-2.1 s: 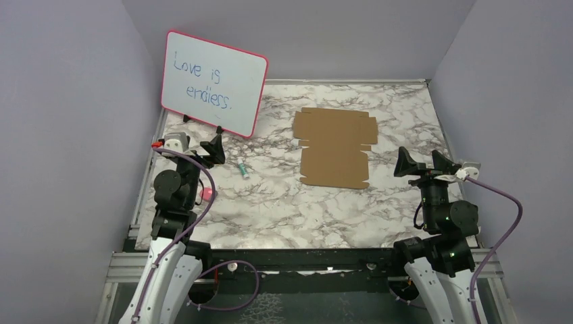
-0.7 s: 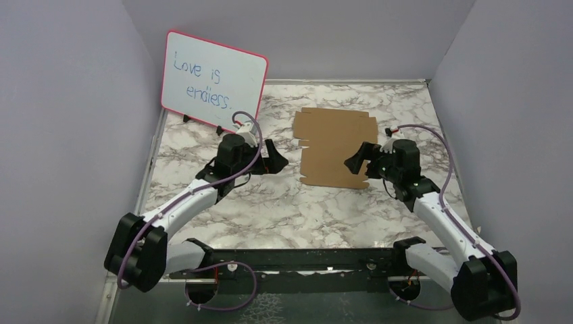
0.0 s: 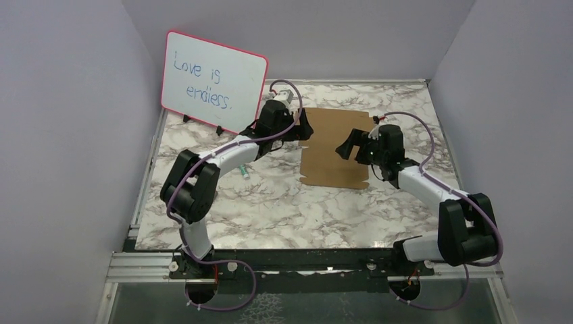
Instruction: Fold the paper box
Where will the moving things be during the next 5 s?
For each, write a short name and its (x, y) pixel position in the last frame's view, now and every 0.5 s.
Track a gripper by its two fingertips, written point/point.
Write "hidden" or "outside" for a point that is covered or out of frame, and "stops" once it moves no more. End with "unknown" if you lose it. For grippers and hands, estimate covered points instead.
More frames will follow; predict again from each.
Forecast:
flat brown cardboard box blank: (335, 147) (335, 147) (335, 147) (335, 149) (334, 152) (334, 153) (334, 153) (334, 155) (329, 170) (317, 193) (314, 198)
robot's left gripper: (291, 130)/(311, 130) (291, 131)/(300, 130) (291, 134)/(297, 133) (297, 133)/(297, 133) (291, 147)/(291, 147) (277, 163)/(283, 162) (286, 153)/(294, 149) (295, 149)/(296, 148) (288, 162)/(288, 162) (276, 178)/(276, 178) (263, 169)/(274, 168)
robot's right gripper: (338, 149)/(357, 153) (336, 151)/(355, 155) (336, 153)/(354, 156) (335, 155)/(353, 158) (338, 153)/(356, 154) (341, 157)/(360, 160) (340, 157)/(358, 160) (339, 157)/(357, 160) (340, 158)/(358, 161) (338, 161)/(356, 162) (334, 166)/(351, 167)

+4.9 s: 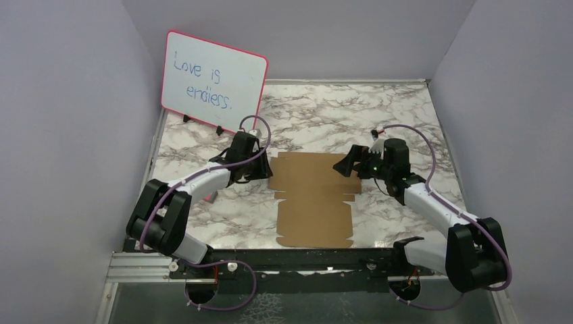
robot's left gripper: (264, 174)/(272, 174) (260, 161)/(280, 159) (264, 154)/(284, 153) (271, 154)/(290, 151) (276, 154)/(294, 151) (279, 152)/(295, 149) (285, 148)/(301, 144) (279, 149)/(295, 145) stops
robot's right gripper: (335, 165)/(352, 167) (317, 174)/(333, 173) (312, 172)/(329, 171) (314, 172)/(331, 171) (314, 177)/(331, 176) (312, 175)/(329, 174) (312, 174)/(328, 174) (309, 166)/(326, 166) (304, 166)/(320, 166) stops

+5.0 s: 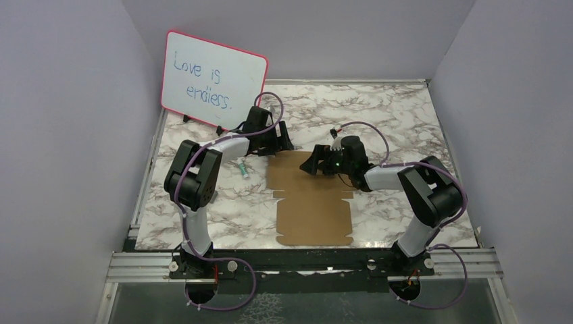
robot's left gripper: (276, 152)/(293, 148) (270, 151)/(287, 147) (266, 170)/(277, 167) (276, 168)/(276, 168) (276, 157)/(276, 157) (275, 151)/(275, 151) (275, 149)/(275, 149) (266, 148)/(273, 149) (274, 131)/(285, 132) (276, 148)/(286, 148) (278, 147)/(288, 146)
robot's right gripper: (301, 167)/(316, 166) (300, 166)/(316, 164) (303, 164)/(319, 161) (302, 148)/(319, 142) (306, 135)/(317, 126) (304, 145)/(309, 137) (305, 145)/(306, 144) stops

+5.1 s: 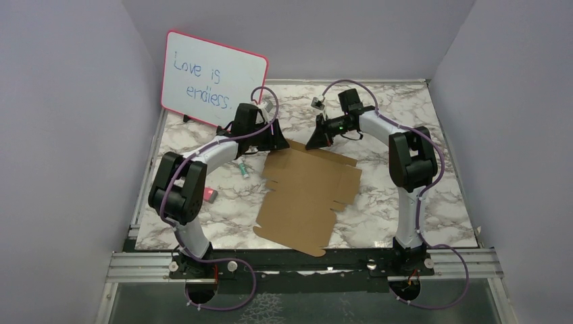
robot's left gripper: (279, 146)/(288, 145) (279, 140)/(287, 140) (283, 140)/(285, 140) (281, 138)/(286, 139) (279, 133)/(287, 136) (284, 140)/(288, 142) (285, 141)/(286, 141) (287, 141)/(287, 141) (293, 142)/(294, 142) (263, 147)/(268, 148) (259, 178)/(268, 177)

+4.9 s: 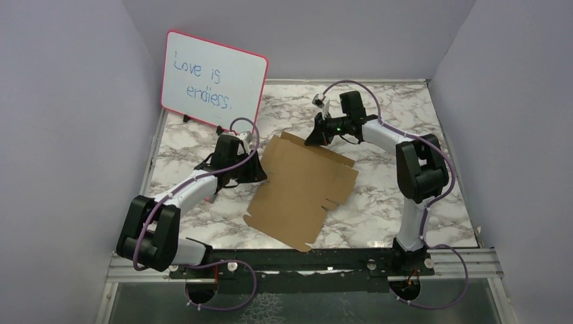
robot's left gripper: (258, 176)/(266, 176) (261, 174)/(270, 172) (261, 174)/(268, 173) (262, 173)/(265, 172) (265, 175)/(267, 175) (268, 175)/(270, 175) (271, 173)/(273, 173) (267, 162)/(274, 163) (258, 127)/(272, 133) (279, 123)/(288, 131) (286, 131)/(290, 135)

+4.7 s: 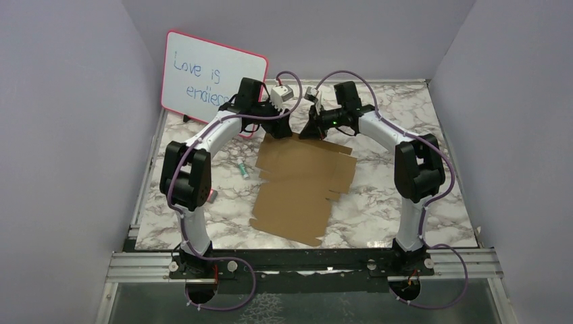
flat brown cardboard box blank: (301, 186) (302, 183) (302, 185) (297, 189) (296, 189) (295, 188) (302, 182) (310, 177) (313, 178) (313, 185) (313, 186)
robot's left gripper: (284, 125)/(292, 133) (285, 131)/(286, 133) (281, 134)/(281, 135) (277, 137)/(277, 138) (274, 137)/(274, 137) (274, 137)/(274, 137) (274, 135)/(274, 135) (279, 136)/(279, 136) (275, 138)/(277, 139) (268, 139)/(275, 142) (271, 136)/(285, 141)
robot's right gripper: (300, 136)/(300, 136) (300, 134)/(300, 134) (309, 129)/(312, 126) (342, 140)/(350, 139) (339, 145)/(345, 145) (339, 152)/(342, 153) (339, 142)/(339, 142) (336, 129)/(336, 129) (334, 131)/(338, 130) (344, 144)/(353, 145) (342, 159)/(352, 161)

